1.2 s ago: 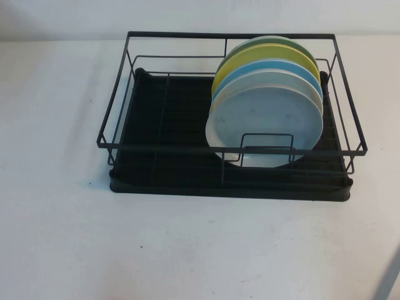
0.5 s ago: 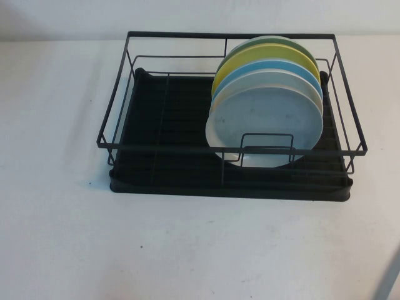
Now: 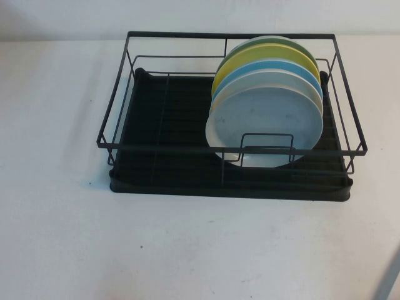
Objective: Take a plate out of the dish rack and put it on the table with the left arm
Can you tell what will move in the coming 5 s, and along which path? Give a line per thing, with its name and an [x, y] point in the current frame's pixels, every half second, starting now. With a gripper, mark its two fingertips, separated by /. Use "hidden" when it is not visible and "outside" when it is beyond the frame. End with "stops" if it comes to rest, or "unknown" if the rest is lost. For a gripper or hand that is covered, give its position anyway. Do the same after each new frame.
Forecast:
grey plate: [264, 127] [264, 127] [264, 127] [264, 127] [264, 127] [264, 127] [266, 126] [267, 125] [289, 69] [257, 149] [215, 229]
robot's left gripper: outside outside outside [44, 226]/[44, 226] [154, 124]/[154, 124] [233, 88]/[241, 112] [249, 80]/[262, 104] [250, 91]/[255, 101] [250, 4]/[253, 10] [193, 131]/[196, 132] [167, 211]/[170, 211]

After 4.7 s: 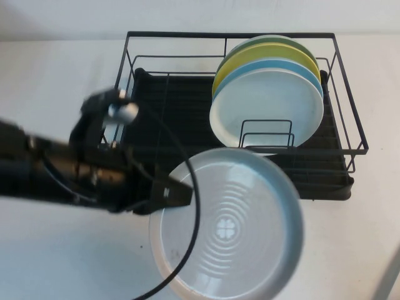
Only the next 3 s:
grey plate: [226, 227] [208, 230] [209, 235] [210, 239] stops
robot's left gripper: [183, 194]/[186, 195] [168, 211]/[175, 210] [143, 189]/[163, 191] [93, 184]/[93, 184] [84, 243]/[84, 243] [40, 260]/[41, 260] [20, 286]/[20, 287]

